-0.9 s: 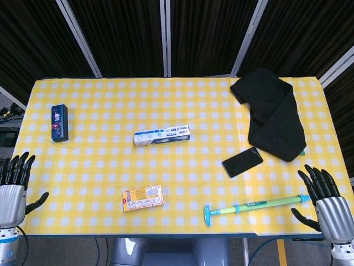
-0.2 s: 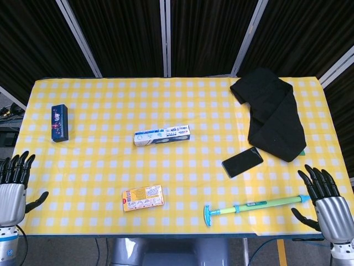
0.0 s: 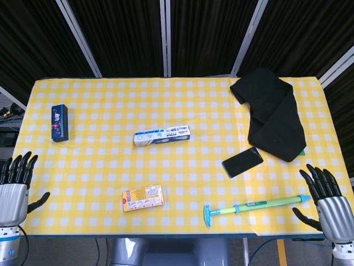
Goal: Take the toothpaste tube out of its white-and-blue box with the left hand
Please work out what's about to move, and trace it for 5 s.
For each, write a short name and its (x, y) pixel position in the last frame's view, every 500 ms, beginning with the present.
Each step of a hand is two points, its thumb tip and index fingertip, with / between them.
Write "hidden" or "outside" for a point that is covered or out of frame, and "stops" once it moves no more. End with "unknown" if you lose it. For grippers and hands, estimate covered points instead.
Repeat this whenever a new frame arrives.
white-and-blue toothpaste box: (162, 136) (162, 136) (162, 136) (162, 136) (162, 136) (162, 136) (162, 137) (164, 138) (171, 132) (185, 125) (184, 120)
left robot hand: (49, 193)/(37, 156) (71, 179)/(65, 140) (105, 157)/(106, 116) (143, 143)/(148, 109) (161, 145)/(164, 115) (168, 148)/(171, 120) (171, 150)/(175, 124) (174, 147)/(178, 125) (180, 140)/(182, 119) (188, 132)/(191, 114) (183, 128)/(185, 108)
right robot hand: (293, 208)/(300, 170) (294, 208)/(301, 170) (298, 205)/(308, 165) (304, 201)/(317, 162) (309, 199)/(325, 159) (313, 197)/(330, 158) (315, 197)/(333, 157) (316, 197)/(335, 157) (316, 198)/(335, 158) (317, 198)/(336, 158) (314, 200)/(332, 160)

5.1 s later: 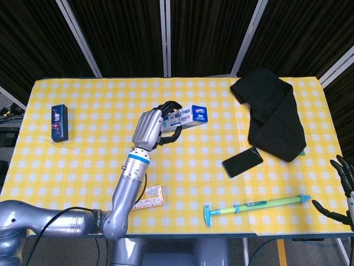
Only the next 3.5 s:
white-and-blue toothpaste box: (183, 119) (180, 118) (180, 119) (173, 121) (154, 126) (134, 149) (139, 167) (138, 170)
toothpaste tube: hidden hidden hidden (177, 141) (188, 146) (192, 147) stops
left robot hand: (180, 127)/(181, 107) (179, 125)/(179, 102) (179, 125)/(179, 99) (171, 126)/(172, 101) (153, 131)/(154, 108) (127, 154)/(130, 130) (104, 168)/(106, 136) (69, 172)/(59, 139)
right robot hand: (313, 201)/(331, 161) (310, 202)/(328, 162) (311, 202)/(329, 162) (311, 202)/(329, 162) (311, 202)/(330, 162) (310, 203)/(327, 162) (305, 204)/(319, 164) (299, 206)/(309, 166)

